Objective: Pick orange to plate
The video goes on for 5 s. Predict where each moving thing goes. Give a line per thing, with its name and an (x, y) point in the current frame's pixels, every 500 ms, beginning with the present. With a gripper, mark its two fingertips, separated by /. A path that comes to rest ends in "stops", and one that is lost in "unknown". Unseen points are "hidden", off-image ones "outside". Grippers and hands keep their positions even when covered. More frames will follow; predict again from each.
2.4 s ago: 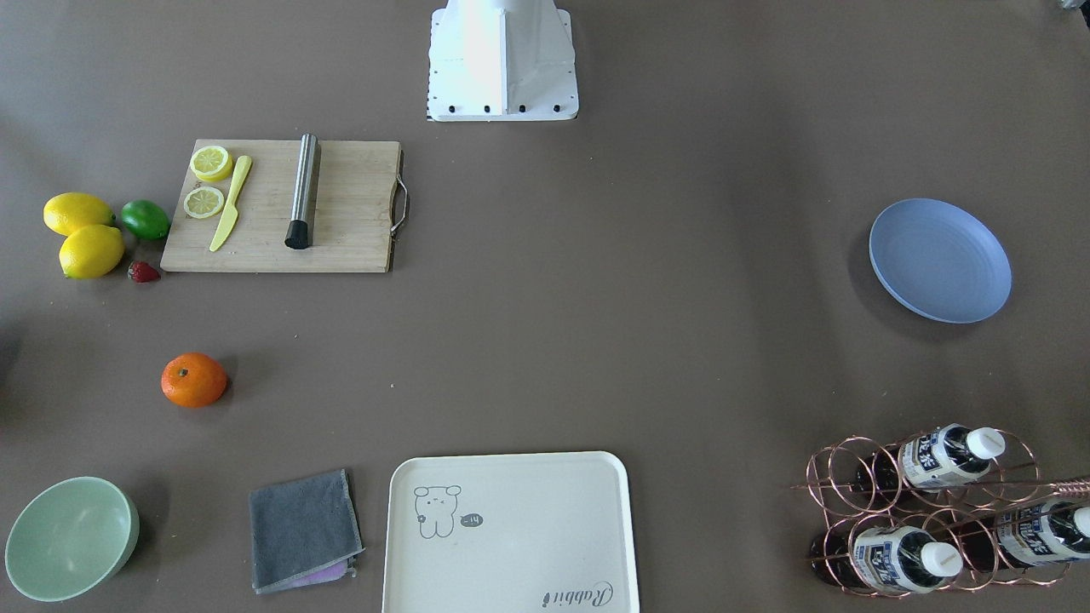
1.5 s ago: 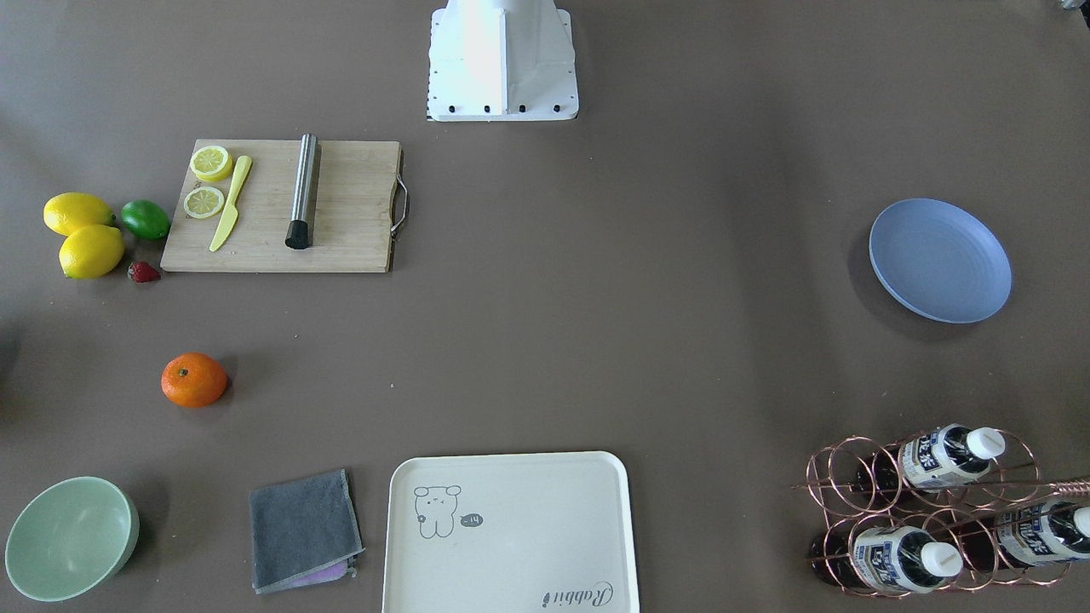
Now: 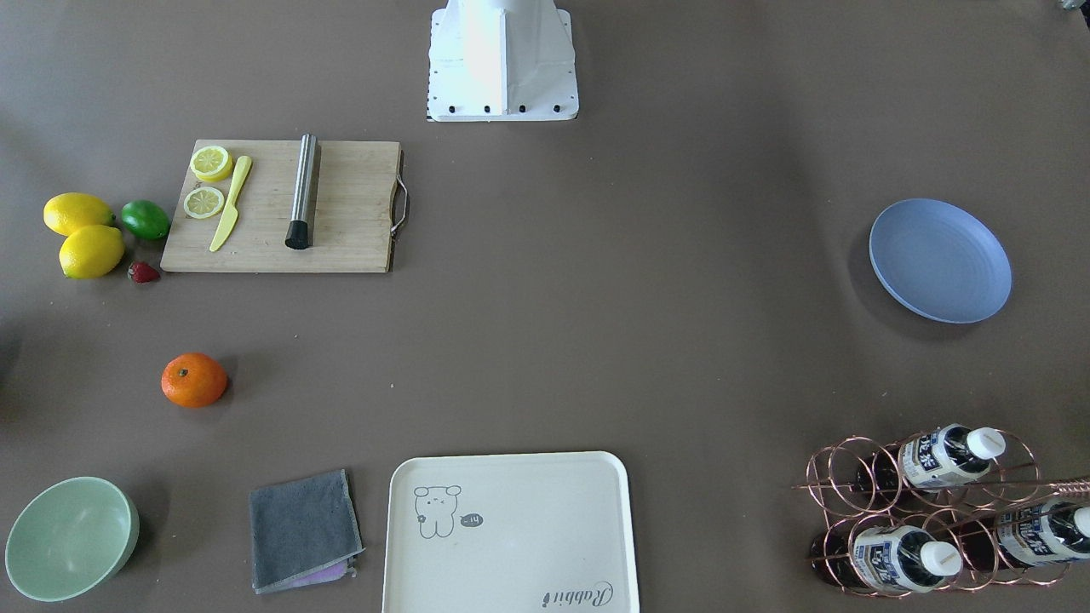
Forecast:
blue plate: (940, 261) (940, 261) (940, 261) (939, 261) (931, 261) (924, 262) (814, 284) (674, 299) (549, 311) (529, 306) (523, 305)
robot's left gripper: outside (1087, 279)/(1030, 263) (1038, 278)/(995, 264) (1014, 274)/(994, 267) (1011, 273)/(997, 269) (989, 276)/(987, 275) (938, 302)/(936, 301) (760, 327)/(758, 326) (612, 301)/(610, 301) (601, 301)/(596, 301) (768, 305)/(715, 293)
robot's right gripper: outside outside outside outside outside outside outside outside outside outside (66, 319)/outside

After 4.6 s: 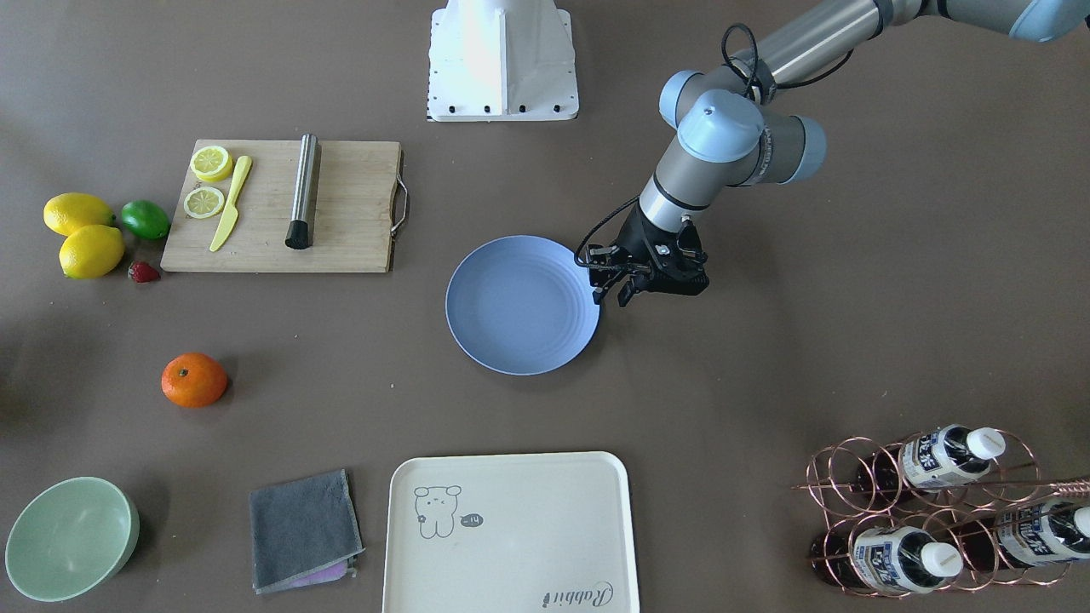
orange: (194, 380) (194, 380) (194, 380) (194, 380) (194, 380) (214, 376) (253, 367) (292, 359) (357, 340) (459, 304) (517, 288)
robot's left gripper: (621, 304)/(602, 302) (848, 303)/(791, 288) outside/(1056, 259) outside outside outside stops
robot's right gripper: outside (120, 329)/(46, 336) (225, 352)/(152, 355) (227, 372)/(154, 379) (220, 378)/(150, 386) (226, 379)/(158, 386) (233, 378)/(171, 383) (265, 371)/(210, 374) (421, 331)/(368, 324) (549, 286)/(500, 275) (568, 292)/(520, 281)

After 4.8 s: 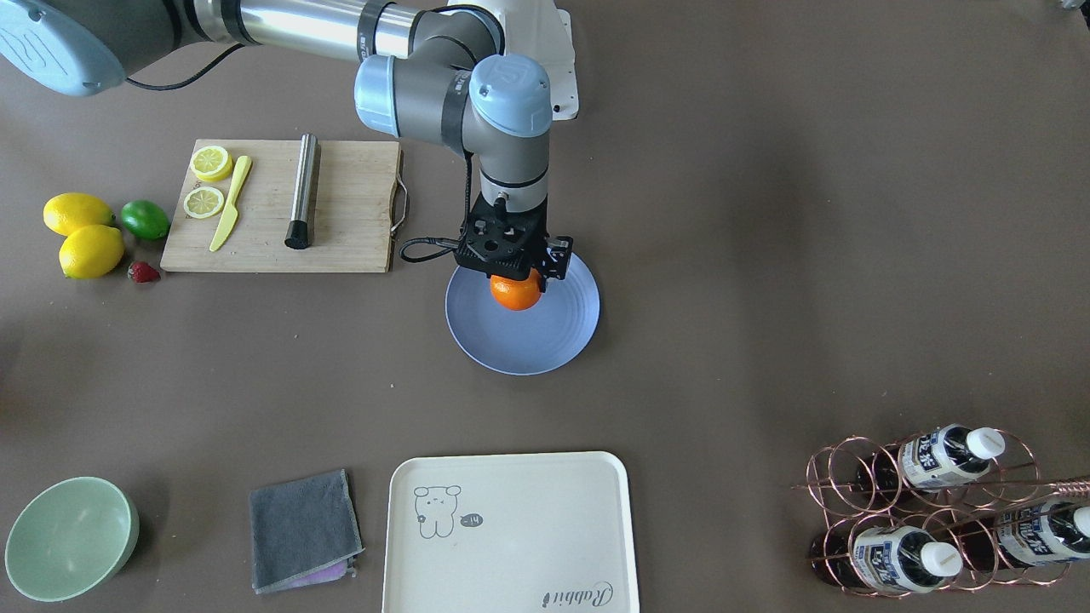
robot's right gripper: (567, 289)/(519, 278) (564, 294)/(517, 284) (560, 305)/(499, 295) (474, 331)/(403, 321) (119, 324)/(21, 327) outside outside outside stops

